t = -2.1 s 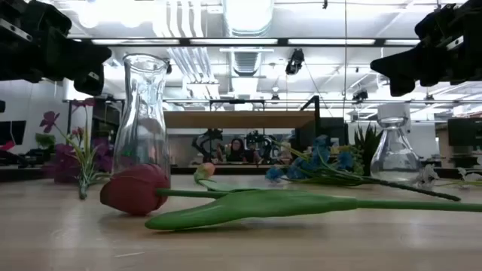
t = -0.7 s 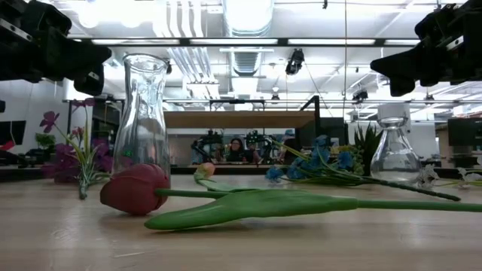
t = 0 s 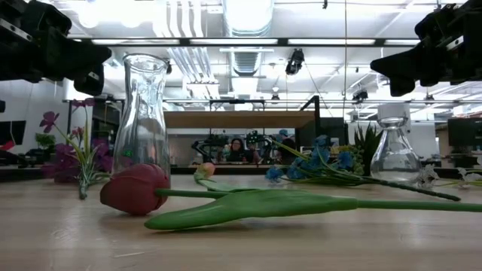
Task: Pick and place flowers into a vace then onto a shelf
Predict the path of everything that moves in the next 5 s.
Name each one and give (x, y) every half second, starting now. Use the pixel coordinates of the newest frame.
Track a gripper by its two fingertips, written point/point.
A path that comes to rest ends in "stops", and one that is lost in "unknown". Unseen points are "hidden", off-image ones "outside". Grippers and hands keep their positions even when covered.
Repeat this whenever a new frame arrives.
robot's right gripper: (371, 65)/(371, 65) (371, 65)/(371, 65) (371, 65)/(371, 65) (371, 65)/(371, 65) (371, 65)/(371, 65) (371, 65)/(371, 65) (371, 65)/(371, 65) (371, 65)/(371, 65) (370, 59)/(370, 59) (370, 27)/(369, 29) (342, 47)/(343, 58)

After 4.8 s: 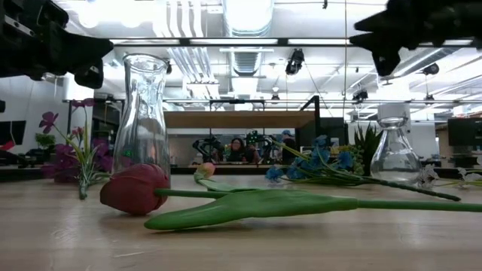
white flower bunch: (453, 177) (453, 177) (453, 177) (453, 177) (453, 177) (453, 177) (453, 177) (453, 177) (453, 177) (433, 119) (412, 62)
robot's right gripper: (352, 29)/(348, 40) (340, 50)/(344, 61) (368, 51)/(375, 62) (432, 32)/(442, 40) outside outside outside outside outside outside outside

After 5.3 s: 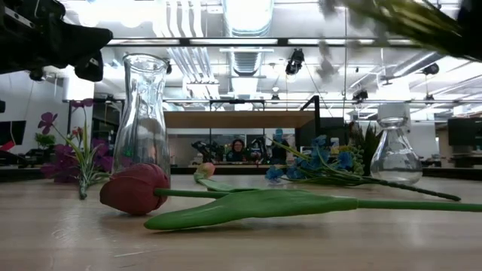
white flower bunch: (399, 27) (377, 38) (361, 40) (354, 36) (367, 35) (377, 36) (378, 43) (374, 58) (366, 69) (353, 74) (350, 76)
robot's right gripper: (455, 56)/(455, 57) (378, 42)/(378, 42) outside (350, 8)/(350, 8) (361, 12)/(361, 12) (369, 16)/(369, 16) (370, 38)/(370, 38) (370, 79)/(370, 79) (368, 69)/(367, 74) (381, 51)/(372, 66) (388, 35)/(374, 59)

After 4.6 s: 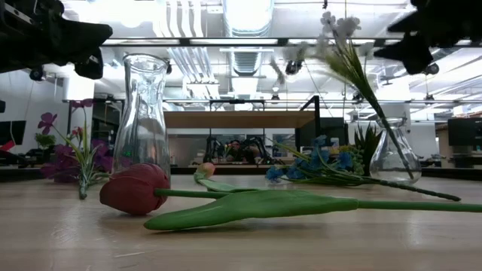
red tulip: (252, 200) (252, 200) (252, 200) (252, 200) (252, 200) (252, 200) (252, 200) (252, 200) (252, 200) (254, 171) (294, 132)
robot's right gripper: (387, 33)/(374, 55) (389, 40)/(376, 64) (419, 29)/(397, 59) (443, 46)/(415, 75) (462, 55)/(413, 86) (409, 123)/(364, 131) (325, 192)/(321, 181) (323, 213)/(317, 203) (324, 216)/(318, 206) (333, 198)/(332, 197) (327, 39)/(327, 39)

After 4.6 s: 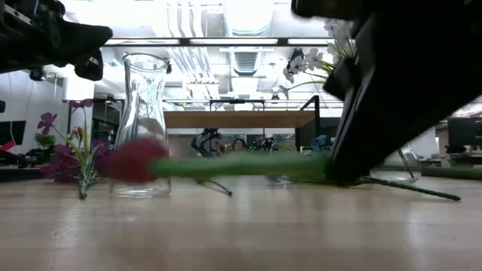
red tulip: (255, 164) (304, 123) (353, 83) (402, 42) (418, 30) (406, 41) (395, 54) (386, 62) (374, 57) (357, 70) (354, 75)
robot's right gripper: (336, 176)/(336, 176) (330, 11)/(330, 11) outside (367, 17)/(367, 17) outside outside outside (369, 14)/(368, 14) (359, 42)/(359, 42) (349, 71)/(349, 71) (347, 81)/(347, 81)

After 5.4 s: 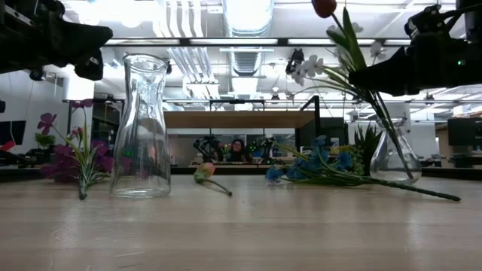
robot's right gripper: (347, 78)/(347, 81) (349, 68)/(349, 75) (343, 32)/(342, 42) outside/(335, 1) outside outside outside outside (291, 90)/(309, 109) (295, 128)/(323, 137) (307, 149)/(337, 153)

